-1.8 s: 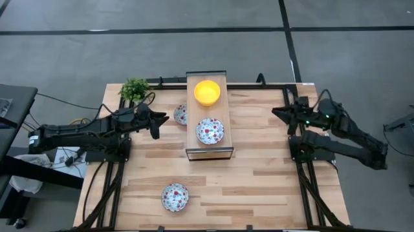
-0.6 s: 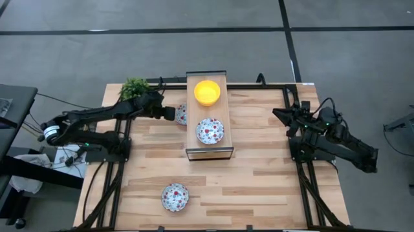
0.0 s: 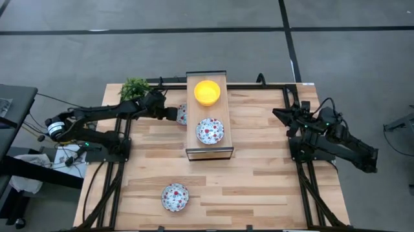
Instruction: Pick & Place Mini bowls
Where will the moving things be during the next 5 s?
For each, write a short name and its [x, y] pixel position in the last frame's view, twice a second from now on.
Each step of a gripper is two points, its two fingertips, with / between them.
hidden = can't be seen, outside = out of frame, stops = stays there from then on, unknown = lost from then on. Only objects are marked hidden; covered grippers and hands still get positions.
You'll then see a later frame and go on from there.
red mini bowl with floral interior: [185, 114] [185, 114] [185, 114] [185, 114] [185, 114] [185, 114] [185, 115] [181, 118] [173, 121] [168, 124] [172, 128]
robot's left gripper: [172, 114]/[175, 114] [174, 116]/[178, 116] [175, 116]/[178, 116] [175, 116]/[178, 116] [175, 115]/[178, 116] [175, 116]/[178, 116] [176, 117]/[177, 117] [176, 117]/[177, 117] [165, 120]/[165, 120] [161, 121]/[161, 121] [167, 119]/[167, 119]

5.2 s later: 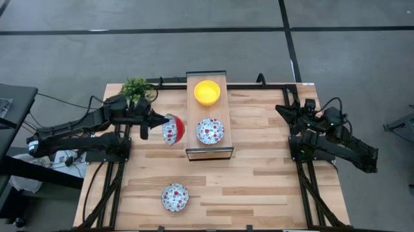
red mini bowl with floral interior: [173, 130] [171, 135] [175, 131] [181, 120] [188, 110] [200, 101] [213, 93] [223, 84] [222, 75] stops
robot's left gripper: [169, 119]/[169, 119] [168, 122]/[168, 122] [173, 119]/[173, 119] [174, 103]/[174, 103] [181, 107]/[181, 107] [189, 105]/[189, 105] [202, 94]/[202, 94] [213, 74]/[213, 74] [211, 64]/[211, 64] stops
robot's right gripper: [275, 107]/[275, 106] [275, 107]/[275, 106] [275, 107]/[275, 106] [275, 107]/[275, 106] [275, 107]/[275, 106] [275, 107]/[275, 106] [276, 105]/[275, 103] [260, 93]/[260, 91] [243, 84]/[246, 79] [233, 77]/[237, 71] [232, 73]/[236, 69]

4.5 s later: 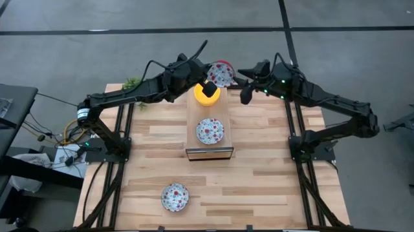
red mini bowl with floral interior: [221, 74] [221, 73] [221, 73] [221, 73] [221, 73] [224, 78] [227, 82] [232, 91] [237, 100] [231, 107] [217, 114]
robot's left gripper: [210, 64]/[210, 64] [210, 64]/[210, 64] [211, 64]/[211, 64] [212, 65]/[212, 65] [213, 66]/[213, 66] [216, 69]/[216, 69] [217, 70]/[218, 71] [215, 66]/[218, 70] [200, 64]/[205, 71] [173, 82]/[178, 87] [167, 92]/[171, 96]
robot's right gripper: [233, 77]/[237, 71] [232, 73]/[236, 69] [233, 72]/[234, 71] [234, 71]/[234, 71] [232, 73]/[233, 72] [233, 69]/[235, 68] [235, 72]/[235, 72] [236, 75]/[236, 75] [238, 91]/[238, 91] [235, 101]/[235, 101] [219, 108]/[219, 108]

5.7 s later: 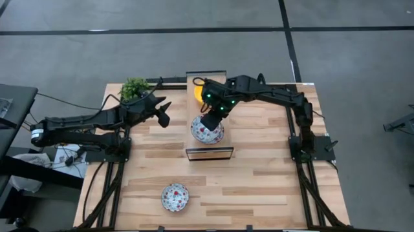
robot's left gripper: [167, 98]/[171, 102] [166, 97]/[170, 101] [166, 97]/[170, 101] [166, 97]/[170, 101] [166, 97]/[170, 101] [166, 96]/[171, 101] [166, 96]/[171, 100] [167, 96]/[171, 100] [167, 96]/[171, 100] [168, 109]/[171, 114] [168, 114]/[170, 120]
robot's right gripper: [211, 120]/[211, 120] [215, 121]/[215, 121] [214, 120]/[214, 120] [214, 119]/[214, 119] [213, 120]/[213, 119] [212, 121]/[212, 121] [212, 122]/[212, 121] [212, 123]/[214, 120] [220, 121]/[222, 118] [239, 112]/[240, 109] [244, 114]/[245, 111]

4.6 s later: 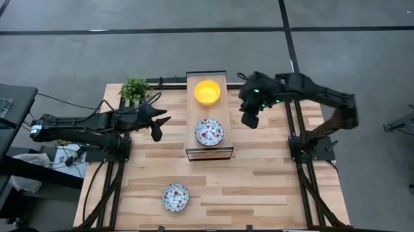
robot's left gripper: [168, 111]/[171, 117] [167, 114]/[169, 120] [168, 114]/[169, 121] [164, 122]/[166, 129] [160, 146]/[163, 151] [159, 166]/[162, 171] [162, 177]/[165, 181] [162, 178]/[166, 180] [161, 186]/[166, 188] [163, 191]/[168, 193] [166, 193]/[167, 193]
robot's right gripper: [239, 110]/[240, 107] [246, 116]/[247, 113] [248, 118]/[248, 116] [247, 118]/[247, 116] [249, 118]/[249, 116] [249, 124]/[250, 122] stops

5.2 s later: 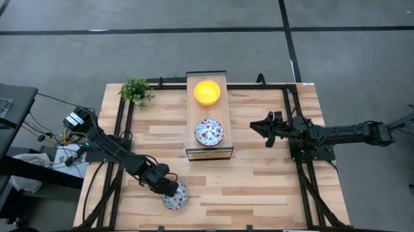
red mini bowl with floral interior: [175, 196] [177, 193] [185, 181] [195, 156] [203, 126] [205, 106] [204, 93] [202, 81] stops
robot's left gripper: [166, 193]/[166, 193] [166, 196]/[166, 196] [177, 178]/[177, 178] [187, 152]/[187, 152] [192, 119]/[192, 119] [195, 83]/[196, 83] [192, 72]/[192, 73] [192, 70]/[192, 71] [193, 72]/[194, 72] stops
robot's right gripper: [249, 125]/[249, 123] [249, 125]/[249, 123] [253, 119]/[253, 117] [255, 120]/[254, 118] [249, 121]/[249, 118] [234, 106]/[235, 102] [223, 91]/[225, 87] [211, 93]/[217, 85] [211, 86]/[218, 79] [213, 82]/[217, 78] [216, 77]/[217, 77]

